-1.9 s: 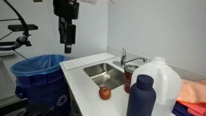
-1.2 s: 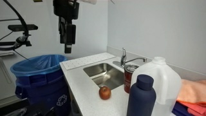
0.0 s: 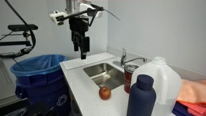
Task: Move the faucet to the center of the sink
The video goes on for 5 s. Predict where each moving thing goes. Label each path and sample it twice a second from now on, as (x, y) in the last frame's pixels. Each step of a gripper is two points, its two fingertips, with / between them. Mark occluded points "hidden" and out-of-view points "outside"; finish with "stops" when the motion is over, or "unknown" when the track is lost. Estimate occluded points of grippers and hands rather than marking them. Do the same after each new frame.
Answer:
gripper: (83, 59)/(77, 51) (84, 59)/(77, 51) (101, 49)/(92, 44) (124, 44)/(114, 41) (134, 44)/(124, 41) (135, 45)/(125, 42) (140, 50)/(130, 47) (144, 51)/(134, 48) (145, 57)/(135, 54) (144, 61)/(135, 57) (139, 63)/(130, 59)

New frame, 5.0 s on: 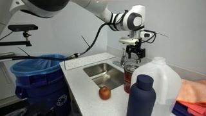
chrome faucet spout: (132, 61) (128, 61) (123, 61) (118, 60) (115, 59) stops
gripper: (139, 63)/(130, 59) (134, 63)/(124, 60) (126, 62)/(117, 59) (117, 60)/(109, 57) (113, 59)/(105, 56) (112, 59)/(104, 55) (112, 59)/(104, 55) (115, 57)/(106, 55) (117, 56)/(109, 55) stops

